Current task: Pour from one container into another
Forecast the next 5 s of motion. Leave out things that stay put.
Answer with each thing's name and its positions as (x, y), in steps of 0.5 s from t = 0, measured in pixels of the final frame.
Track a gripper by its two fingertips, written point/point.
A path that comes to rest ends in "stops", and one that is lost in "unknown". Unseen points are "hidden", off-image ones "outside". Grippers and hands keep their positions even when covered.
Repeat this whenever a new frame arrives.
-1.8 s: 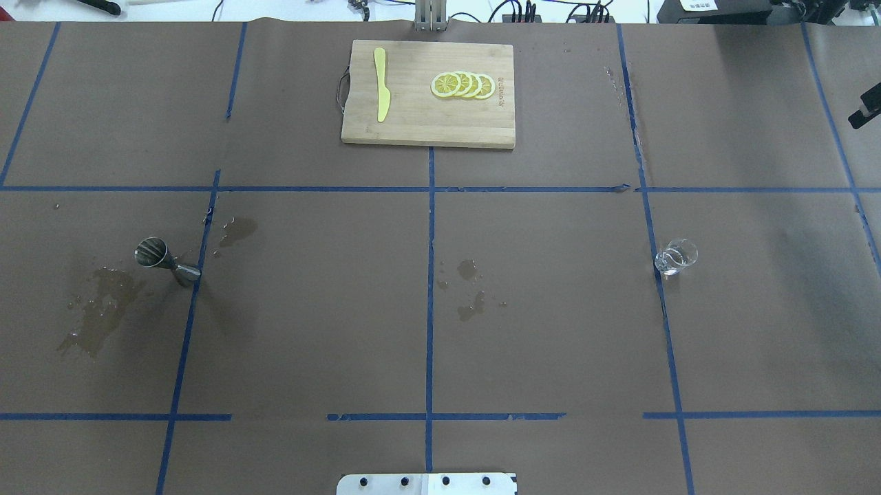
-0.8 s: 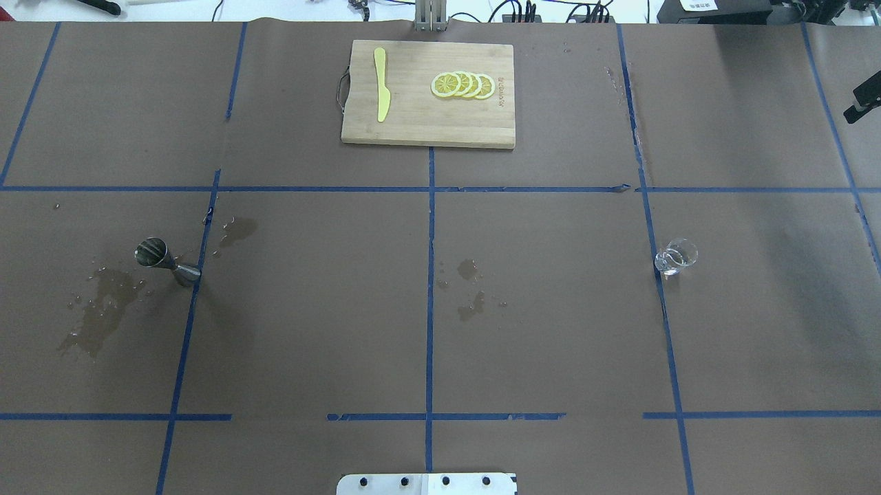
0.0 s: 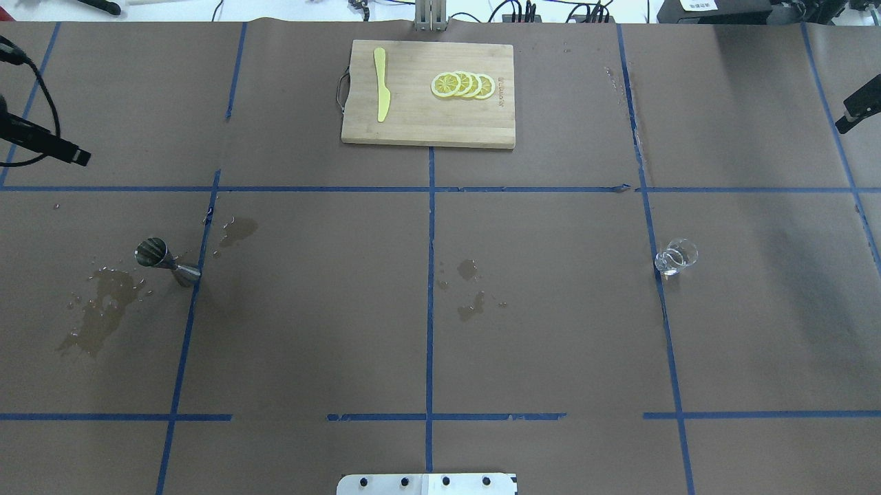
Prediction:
robot's left gripper: (46, 140)/(90, 161) (107, 163)/(156, 180) (44, 186)/(96, 196) (60, 221)/(119, 227) (83, 254)/(143, 261) (111, 266)/(168, 272) (135, 274)/(189, 279) (144, 272)/(196, 274) (134, 267)/(187, 268) (143, 264)/(196, 265) (151, 264)/(202, 264)

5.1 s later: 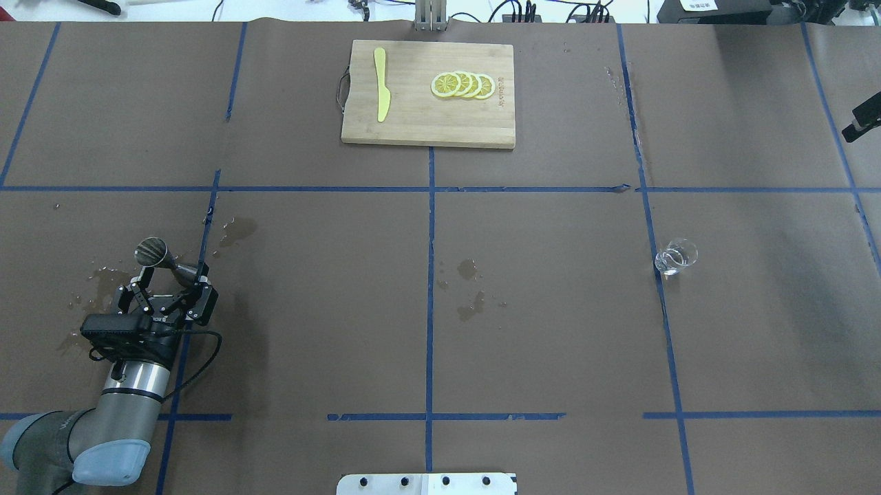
steel jigger: (167, 263) (167, 263) (166, 262) (166, 261) (169, 258) (180, 252) (191, 246) (200, 241) stops
robot's left gripper: (152, 264)/(203, 264) (149, 259)/(199, 258) (155, 255)/(193, 254) (166, 252)/(187, 251) (171, 250)/(183, 250) (173, 243)/(185, 244) (195, 233)/(207, 234) (204, 232)/(216, 233) (209, 231)/(221, 232) stops
robot's right gripper: (847, 137)/outside (846, 135)/outside (845, 134)/outside (845, 134)/outside (845, 134)/outside (844, 133)/outside (798, 152)/(842, 145) (702, 200)/(745, 197) (661, 239)/(710, 235) (650, 285)/(705, 280) (641, 299)/(694, 294)

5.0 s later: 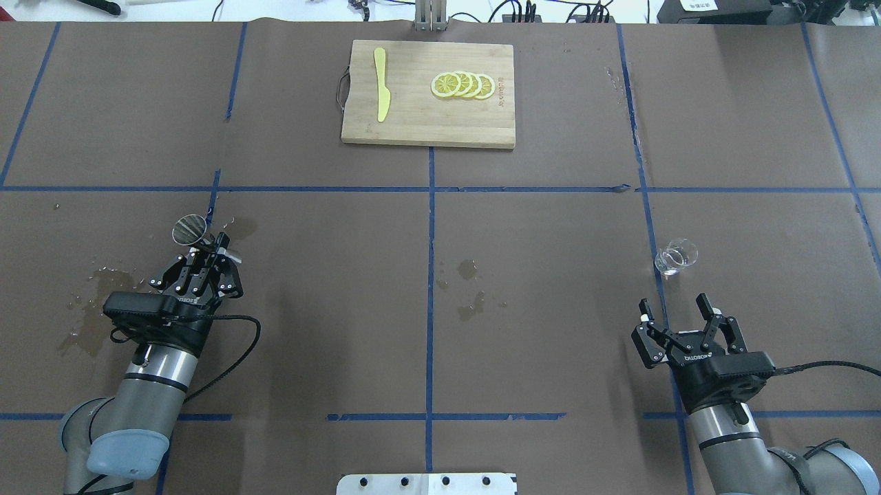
steel jigger: (205, 242) (207, 242) (207, 242) (207, 242) (208, 241) (210, 241) (217, 241) (238, 245) (272, 244) (300, 243) (327, 243)
small clear glass beaker: (676, 257) (676, 257) (676, 257) (676, 257) (676, 257) (678, 257) (675, 254) (657, 246) (605, 235) (550, 228) (503, 228)
robot's left gripper: (213, 234)/(225, 235) (215, 234)/(227, 235) (216, 234)/(228, 235) (216, 234)/(228, 234) (217, 233)/(228, 234) (220, 233)/(231, 234) (224, 232)/(236, 232) (249, 242)/(260, 243) (285, 238)/(296, 240) (305, 238)/(317, 241) (329, 239)/(340, 243)
robot's right gripper: (642, 298)/(696, 294) (638, 296)/(690, 292) (644, 279)/(696, 277) (642, 262)/(692, 263) (642, 248)/(690, 251) (652, 243)/(685, 245) (649, 239)/(676, 239) (635, 232)/(662, 230) (575, 218)/(604, 214) (520, 213)/(549, 205) (476, 218)/(508, 208)

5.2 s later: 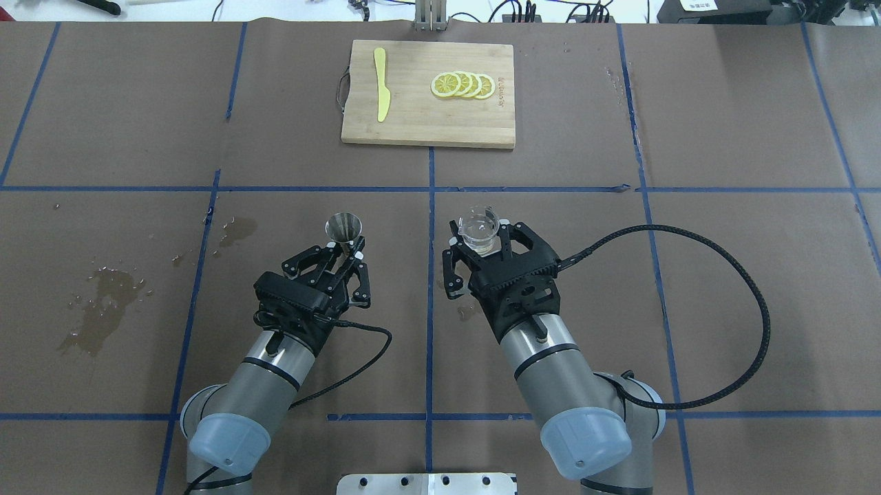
steel jigger: (348, 241) (359, 242) (366, 242) hidden hidden hidden hidden hidden hidden hidden (425, 235)
small clear glass beaker: (476, 230) (457, 222) (447, 208) (443, 206) (439, 204) (436, 202) (440, 201) (443, 200) (445, 199) (445, 196) (443, 190)
robot's left gripper: (349, 236)/(361, 240) (361, 237)/(373, 242) (370, 238)/(382, 243) (388, 238)/(400, 243) (405, 238)/(416, 243) (418, 237)/(430, 242) (422, 236)/(433, 241) stops
robot's right gripper: (453, 220)/(484, 208) (431, 216)/(463, 201) (430, 204)/(461, 187) (428, 202)/(459, 184) (422, 201)/(452, 182) (425, 204)/(453, 183) (431, 206)/(456, 183) (439, 205)/(461, 180) (444, 198)/(464, 171) (446, 193)/(463, 166) (448, 189)/(463, 160)

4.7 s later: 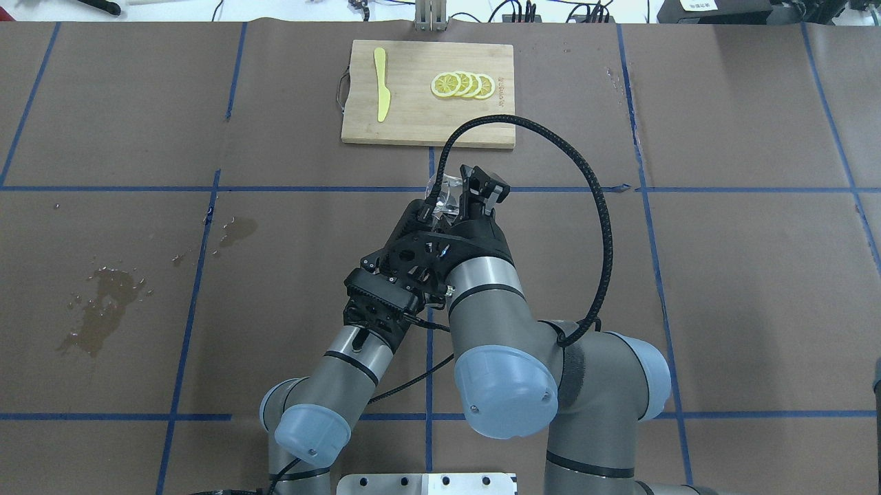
steel jigger: hidden (425, 235) (425, 235) (425, 235) (425, 235) (425, 235) (421, 235) (408, 235) (337, 241) (233, 250) (139, 256)
small clear glass beaker: (445, 195) (442, 188) (442, 185) (443, 183) (444, 183) (444, 182) (449, 182) (468, 183) (493, 181) (523, 178) (546, 176)
robot's left gripper: (426, 236)/(438, 241) (427, 237)/(438, 242) (427, 237)/(438, 242) (427, 237)/(438, 242) (427, 237)/(438, 242) (426, 237)/(438, 242) (427, 237)/(438, 242) (421, 232)/(432, 237) (360, 229)/(372, 234) (261, 240)/(272, 244) (136, 246)/(148, 251)
robot's right gripper: (447, 192)/(463, 164) (448, 186)/(461, 157) (448, 181)/(459, 150) (450, 181)/(457, 150) (451, 181)/(456, 149) (451, 180)/(456, 149) (450, 176)/(459, 145) (456, 178)/(480, 153) (490, 181)/(520, 163) (515, 173)/(545, 157) (529, 179)/(560, 166)

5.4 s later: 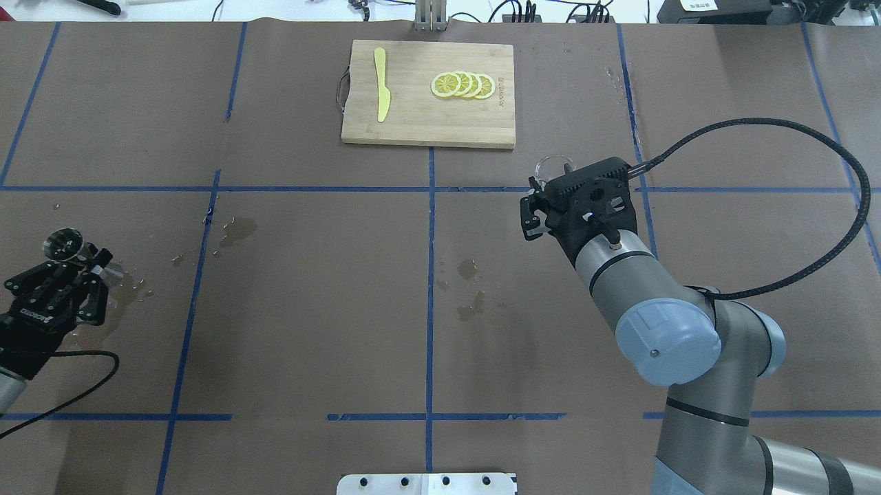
steel jigger: (80, 257) (43, 281) (45, 301) (53, 309) (60, 309) (63, 306) (72, 303) (82, 303) (90, 305) stops
robot's left gripper: (64, 245)/(77, 249) (59, 268)/(70, 271) (59, 292)/(70, 294) (68, 297)/(79, 299) (77, 300)/(88, 303) (77, 296)/(88, 299) (84, 291)/(96, 294) (95, 293)/(106, 296) (102, 294)/(113, 297) stops

